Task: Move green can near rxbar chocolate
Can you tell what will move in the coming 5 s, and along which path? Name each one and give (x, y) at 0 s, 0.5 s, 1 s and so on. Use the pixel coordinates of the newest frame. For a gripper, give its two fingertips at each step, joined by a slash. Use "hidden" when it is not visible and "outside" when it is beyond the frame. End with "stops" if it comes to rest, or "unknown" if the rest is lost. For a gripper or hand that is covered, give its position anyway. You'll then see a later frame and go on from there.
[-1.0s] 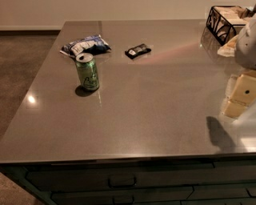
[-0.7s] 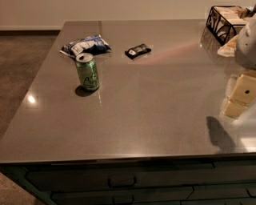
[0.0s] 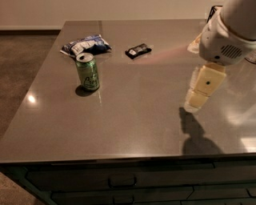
green soda can: (88, 72) (88, 72) (88, 72) (88, 72) (88, 72) (88, 72) (87, 70) (88, 65) (97, 55) (119, 52) (140, 50)
robot gripper: (190, 110)/(189, 49) (159, 105)/(164, 50) (128, 100)/(140, 51) (104, 95)/(121, 52) (95, 89)/(113, 51) (87, 83)/(104, 51) (82, 73)/(92, 58) (83, 66)/(91, 54) (92, 57)/(98, 45) (113, 54)/(118, 43) (135, 51)/(138, 40)

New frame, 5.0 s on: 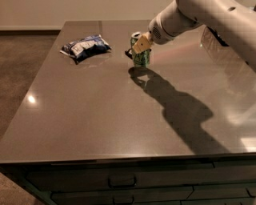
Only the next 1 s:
green soda can: (140, 50) (145, 50) (146, 49)
robot gripper: (135, 51)/(138, 40) (140, 50)/(143, 40) (142, 48)/(146, 38)

